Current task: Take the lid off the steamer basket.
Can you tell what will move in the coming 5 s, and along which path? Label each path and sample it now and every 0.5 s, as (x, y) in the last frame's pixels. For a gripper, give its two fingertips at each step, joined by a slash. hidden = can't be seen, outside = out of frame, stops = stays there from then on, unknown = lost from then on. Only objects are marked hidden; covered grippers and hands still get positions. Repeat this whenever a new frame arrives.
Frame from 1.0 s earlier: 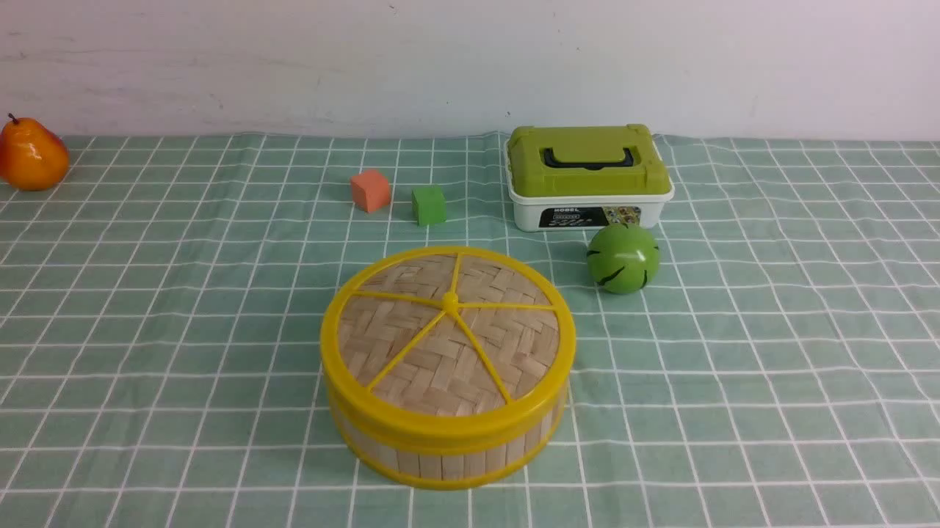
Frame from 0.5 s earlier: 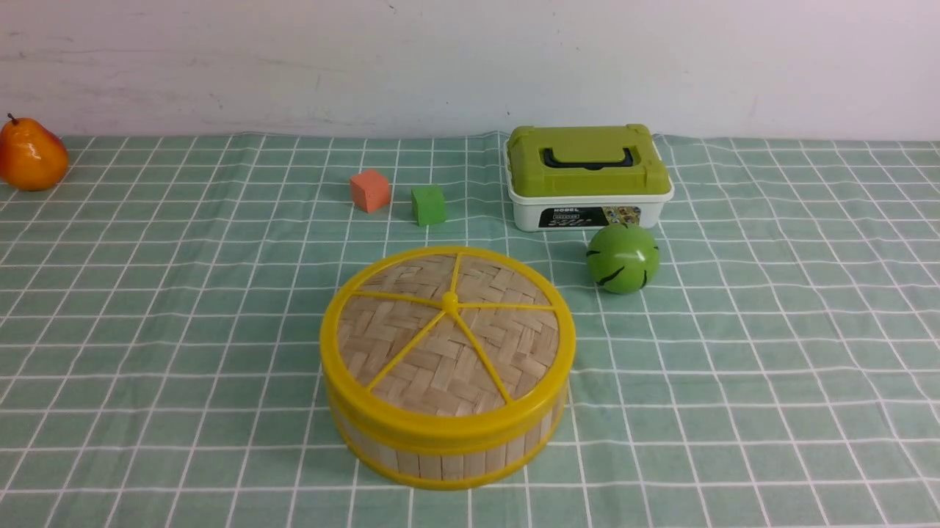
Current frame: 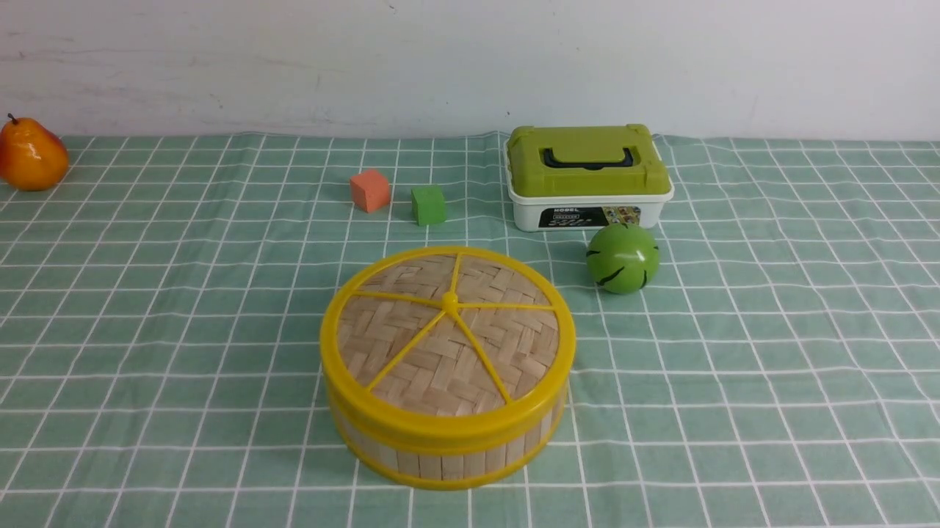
yellow-rimmed woven steamer lid: (448, 343) (448, 343) (448, 343) (448, 343) (448, 343) (448, 343) (448, 343) (448, 343) (463, 280) (716, 310) (746, 357)
robot's right gripper: outside outside outside outside outside (781, 297)/(783, 296) (469, 257)/(486, 241) (425, 308)/(460, 281) (443, 287)/(451, 281) (732, 197)/(743, 193) (715, 349)/(724, 346)

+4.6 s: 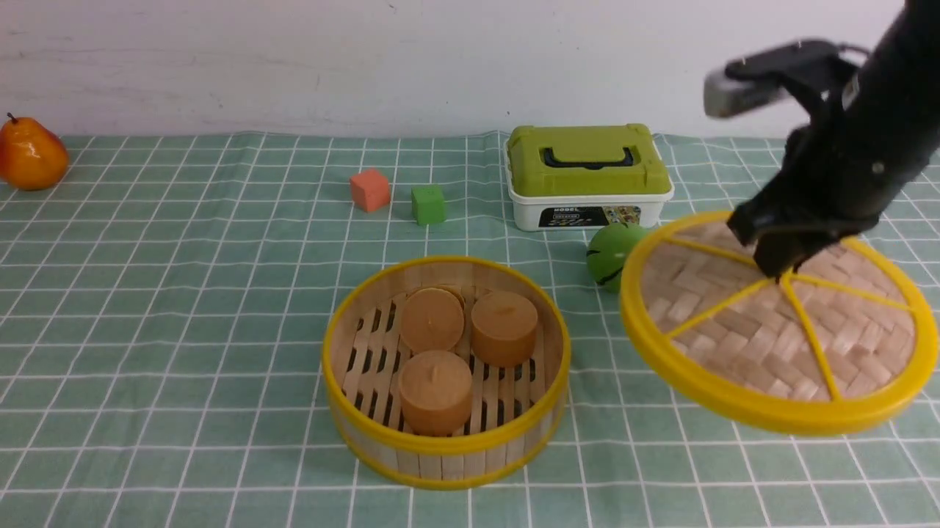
yellow-rimmed woven steamer lid: (778, 321) (738, 366) (714, 393) stops
robot's right gripper: (758, 244)/(769, 240) (709, 352)/(719, 348) (740, 247)/(775, 232) (907, 274)/(907, 274) outside outside outside outside stops

